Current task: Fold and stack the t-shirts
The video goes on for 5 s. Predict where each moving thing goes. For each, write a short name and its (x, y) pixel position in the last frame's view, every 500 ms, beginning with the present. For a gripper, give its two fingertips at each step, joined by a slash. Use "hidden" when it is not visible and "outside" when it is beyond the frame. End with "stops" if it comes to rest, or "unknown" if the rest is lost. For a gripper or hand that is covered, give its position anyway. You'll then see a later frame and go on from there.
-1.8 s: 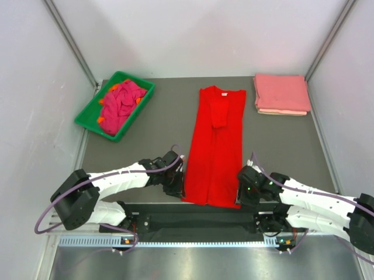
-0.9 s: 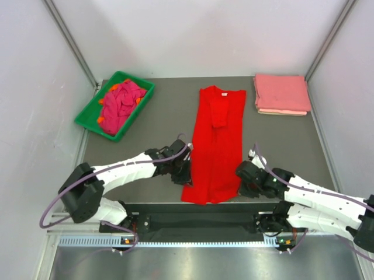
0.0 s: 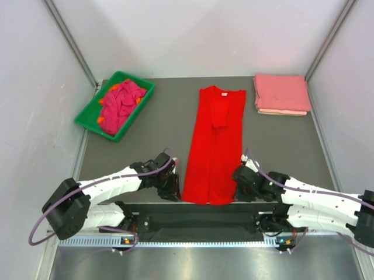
red t-shirt: (216, 148) (216, 148) (217, 146) (218, 144) (218, 135) (219, 127) (219, 124) stops
robot's left gripper: (178, 200)/(181, 200) (181, 199)/(184, 198) (183, 199)/(183, 199) (190, 187)/(190, 187) (198, 154)/(198, 154) (198, 130)/(198, 130) (199, 121)/(199, 121) (199, 119)/(199, 119) (192, 114)/(194, 114) (202, 122)/(203, 122) (196, 117)/(196, 117)
robot's right gripper: (234, 197)/(234, 197) (234, 202)/(234, 202) (237, 202)/(237, 202) (240, 194)/(240, 194) (240, 162)/(240, 162) (235, 135)/(235, 135) (237, 124)/(237, 124) (239, 126)/(239, 126) (238, 117)/(241, 117) (233, 132)/(233, 132) (238, 123)/(239, 123)

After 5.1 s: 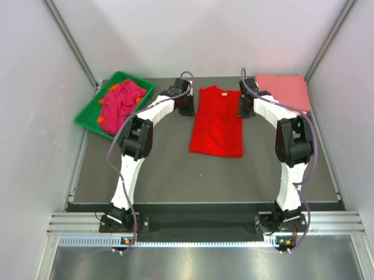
red t-shirt: (219, 123) (219, 123) (219, 127) (220, 132) (220, 136) stops
robot's left gripper: (194, 116)/(195, 116) (189, 129)/(192, 129) (189, 145)/(193, 144) (192, 149)/(192, 149) (193, 165)/(193, 165) (192, 151)/(194, 150) (203, 141)/(203, 141) (201, 122)/(201, 122) (200, 111)/(200, 111) (194, 106)/(194, 106) (191, 129)/(191, 129)
robot's right gripper: (241, 117)/(242, 117) (241, 136)/(248, 137) (237, 148)/(243, 148) (240, 154)/(240, 154) (246, 166)/(246, 166) (250, 166)/(254, 167) (243, 144)/(244, 144) (248, 141)/(248, 141) (243, 142)/(244, 142) (244, 144)/(245, 144) (245, 159)/(247, 159)

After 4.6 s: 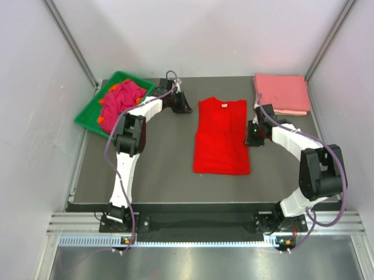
red t-shirt: (221, 138) (221, 138) (221, 138) (221, 138) (221, 138) (221, 138) (222, 139) (225, 141) (226, 141) (225, 134) (225, 131)
robot's left gripper: (191, 111)/(192, 111) (199, 145)/(200, 145) (197, 168)/(198, 168) (195, 167)/(198, 167) (193, 173)/(196, 173) (192, 174)/(196, 173) (196, 173)/(196, 173) (196, 167)/(196, 167) (197, 163)/(197, 163) (199, 125)/(199, 125) (204, 104)/(204, 104)
robot's right gripper: (244, 144)/(246, 145) (247, 170)/(248, 170) (252, 172)/(252, 172) (250, 172)/(255, 174) (247, 173)/(252, 175) (247, 172)/(252, 175) (249, 173)/(249, 173) (255, 174)/(255, 174) (260, 171)/(260, 171) (257, 132)/(257, 132) (250, 112)/(251, 112)

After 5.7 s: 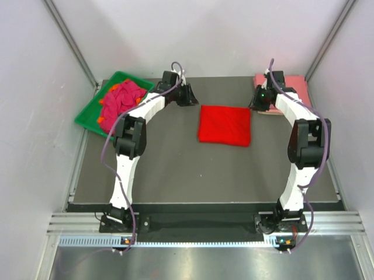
robot's left gripper: (196, 104)/(199, 104) (206, 130)/(208, 129) (201, 121)/(204, 121) (202, 143)/(205, 143) (198, 143)/(201, 143) (199, 142)/(199, 142) (198, 139)/(198, 139) (196, 139)/(196, 139) (192, 140)/(194, 140) (204, 112)/(206, 112) (207, 109)/(209, 109)
robot's right gripper: (249, 108)/(252, 109) (245, 116)/(247, 116) (249, 112)/(252, 113) (248, 145)/(250, 146) (247, 145)/(249, 146) (247, 145)/(247, 145) (251, 146)/(251, 146) (252, 146)/(252, 146) (251, 148)/(254, 149) (251, 124)/(256, 125) (248, 120)/(253, 122)

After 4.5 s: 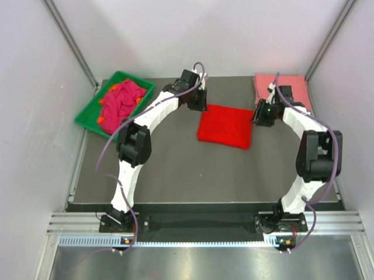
red t-shirt: (226, 126) (226, 126) (226, 126) (226, 126) (229, 123) (242, 111) (259, 94) (272, 86) (278, 91) (280, 90) (280, 88)
robot's left gripper: (205, 111)/(207, 111) (207, 109)/(208, 108) (199, 102)/(201, 102) (190, 120)/(192, 120) (186, 136)/(188, 136) (190, 141)/(191, 141) (190, 141)/(191, 141) (190, 142)/(191, 142) (190, 143)/(192, 143) (190, 145)/(192, 145) (191, 146)/(192, 146)
robot's right gripper: (250, 122)/(256, 124) (248, 119)/(253, 121) (248, 115)/(254, 117) (246, 115)/(251, 117) (250, 115)/(250, 115) (261, 92)/(261, 92) (271, 72)/(271, 72) (288, 63)/(289, 63) (303, 77)/(303, 77) (304, 68)/(304, 68) (300, 68)/(311, 68)

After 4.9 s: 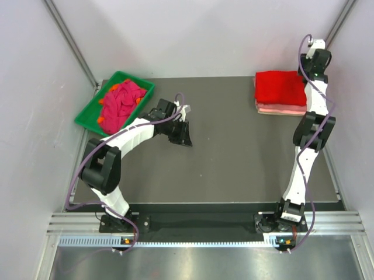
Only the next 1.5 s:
robot's left gripper: (191, 146)/(192, 146) (188, 133)/(190, 133) (171, 103)/(188, 107) (164, 119)/(181, 123)
robot's right gripper: (301, 68)/(309, 68) (293, 61)/(314, 66) (266, 107)/(284, 112) (263, 129)/(282, 134)

